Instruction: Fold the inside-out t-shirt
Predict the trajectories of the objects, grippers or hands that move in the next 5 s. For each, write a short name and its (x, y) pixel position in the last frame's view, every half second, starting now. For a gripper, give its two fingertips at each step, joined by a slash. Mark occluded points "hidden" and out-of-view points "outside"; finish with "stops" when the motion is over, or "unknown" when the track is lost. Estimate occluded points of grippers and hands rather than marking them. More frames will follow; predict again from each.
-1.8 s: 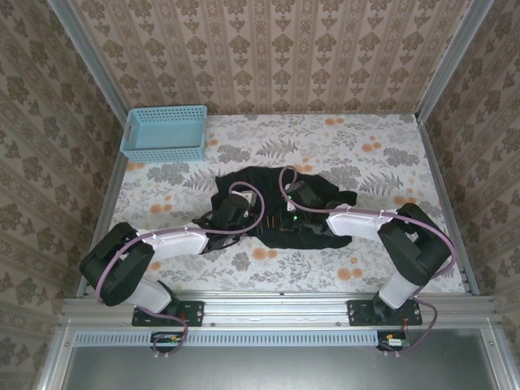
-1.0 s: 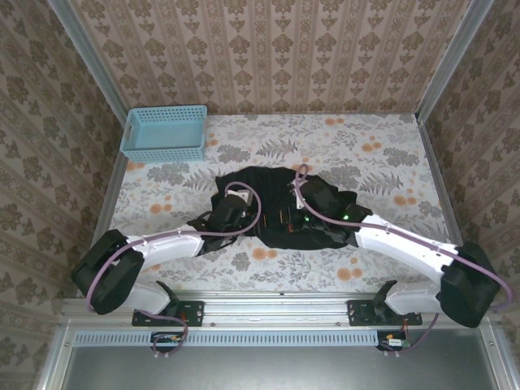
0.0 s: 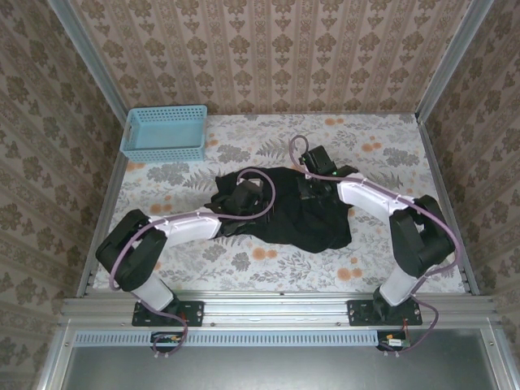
robot's left gripper: (260, 209)/(270, 209) (262, 210)/(271, 210) (264, 205)/(271, 206) (283, 206)/(296, 210) (280, 209)/(284, 210) (268, 205)/(269, 206) (272, 203)/(273, 203) (274, 202)/(274, 202) (274, 199)/(275, 199) (269, 191)/(271, 192) (239, 192)/(250, 194)
robot's right gripper: (302, 188)/(305, 188) (301, 211)/(319, 208) (318, 204)/(319, 204) (308, 199)/(308, 199) (312, 201)/(312, 201) (317, 204)/(318, 205) (301, 199)/(316, 198) (275, 213)/(289, 209) (278, 205)/(281, 204) (297, 195)/(297, 194) (321, 184)/(321, 184)

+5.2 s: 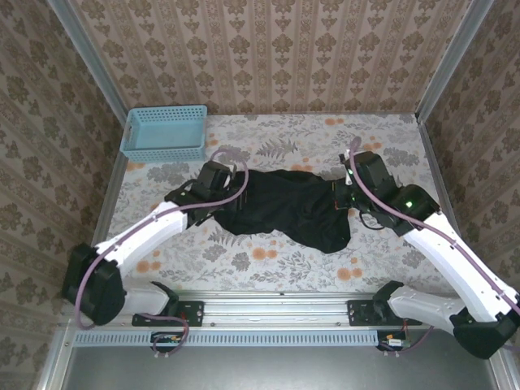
black t-shirt: (286, 207) (290, 207) (296, 208) (306, 184) (305, 193) (301, 212) stops
robot's left gripper: (226, 194)/(241, 195) (220, 194)/(238, 197) (208, 190)/(208, 190) (209, 158)/(210, 157) (199, 148)/(199, 148) (200, 183)/(200, 183) (217, 191)/(235, 189) (272, 202)/(288, 202) (299, 198)/(314, 198) (303, 207)/(303, 207) (294, 202)/(294, 202)
robot's right gripper: (338, 186)/(338, 186) (343, 189)/(344, 189) (377, 185)/(378, 186) (397, 157)/(398, 158) (395, 160)/(396, 160) (311, 196)/(311, 196) (317, 182)/(322, 182) (326, 199)/(340, 200) (325, 208)/(334, 209) (335, 205)/(336, 206) (354, 195)/(355, 195)

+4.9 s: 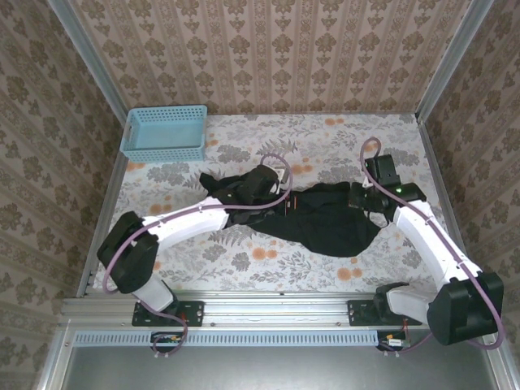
black t-shirt: (301, 214) (301, 214) (301, 214) (301, 214) (301, 214) (301, 212) (301, 211) (301, 211) (302, 209) (304, 204) (307, 197)
robot's left gripper: (293, 202)/(293, 202) (291, 205)/(291, 205) (291, 202)/(292, 202) (290, 204)/(291, 204) (289, 206)/(290, 206) (290, 204)/(290, 204) (290, 204)/(292, 204) (278, 217)/(281, 217) (199, 192)/(216, 187) (200, 186)/(214, 180) (217, 188)/(219, 187)
robot's right gripper: (354, 198)/(355, 198) (335, 187)/(347, 189) (308, 208)/(320, 206) (303, 199)/(309, 198) (306, 191)/(310, 191) (318, 177)/(318, 177) (330, 172)/(331, 172) (332, 165)/(333, 165) (370, 157)/(370, 157) (374, 164)/(374, 164) (380, 164)/(381, 164)

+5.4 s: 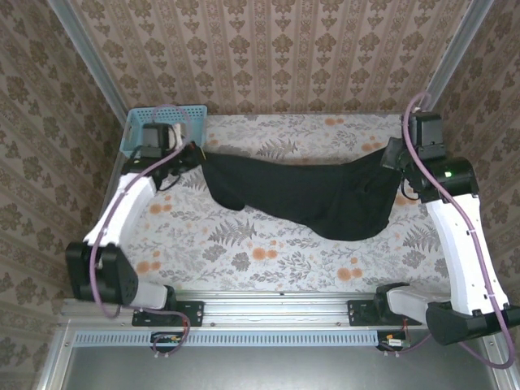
black t-shirt: (310, 192) (309, 190) (310, 191) (310, 191) (309, 185) (307, 175) (306, 167) (309, 165) (309, 169) (309, 173) (309, 177)
robot's left gripper: (202, 156)/(202, 156) (201, 154)/(202, 154) (219, 150)/(224, 148) (219, 158)/(231, 155) (227, 170)/(239, 169) (232, 167)/(232, 167) (186, 111)/(187, 111) (151, 121)/(152, 121) (187, 125)/(188, 125) (180, 136)/(180, 136) (157, 134)/(157, 134)
robot's right gripper: (402, 149)/(403, 149) (407, 148)/(408, 148) (395, 148)/(396, 149) (397, 149)/(398, 149) (394, 150)/(395, 150) (395, 150)/(396, 151) (418, 115)/(419, 115) (488, 111)/(489, 112) (428, 86)/(429, 86) (438, 104)/(438, 104) (501, 106)/(502, 106)

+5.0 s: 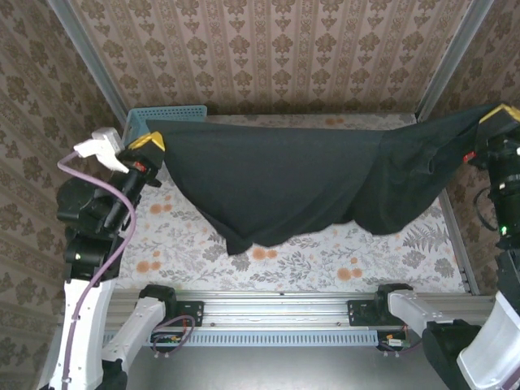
black t-shirt: (309, 177) (310, 191) (312, 204) (313, 209) (312, 205) (311, 202) (310, 200) (310, 199) (308, 196) (308, 194) (311, 189)
robot's left gripper: (157, 133)/(157, 133) (205, 129)/(205, 129) (206, 132)/(224, 127) (227, 204)/(244, 204) (237, 201)/(242, 200) (229, 172)/(239, 171) (250, 229)/(268, 235) (252, 244)/(262, 246) (244, 239)/(244, 239) (221, 220)/(221, 220) (219, 173)/(220, 173)
robot's right gripper: (501, 105)/(503, 105) (407, 74)/(408, 74) (361, 96)/(385, 101) (345, 179)/(368, 188) (338, 194)/(355, 204) (338, 168)/(356, 177) (327, 213)/(349, 219) (303, 236)/(322, 242) (304, 225)/(320, 232) (311, 213)/(325, 221) (330, 202)/(345, 210)

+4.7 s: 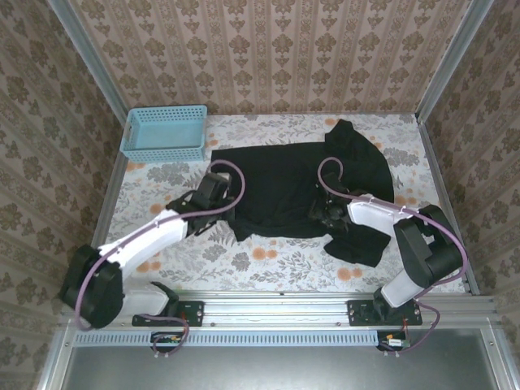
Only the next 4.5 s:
black t-shirt: (308, 193) (313, 187) (314, 187) (315, 187) (315, 187) (315, 186) (314, 183) (307, 173) stops
robot's left gripper: (229, 205)/(230, 205) (226, 149)/(227, 149) (215, 185)/(231, 184) (228, 195)/(242, 194) (223, 185)/(233, 184) (222, 192)/(225, 192) (215, 174)/(215, 174) (199, 179)/(200, 179) stops
robot's right gripper: (315, 214)/(331, 220) (327, 189)/(345, 197) (338, 219)/(358, 226) (332, 224)/(353, 231) (332, 226)/(353, 233) (333, 226)/(353, 232) (329, 210)/(348, 217) (325, 182)/(344, 187) (340, 227)/(354, 232) (343, 225)/(349, 228)

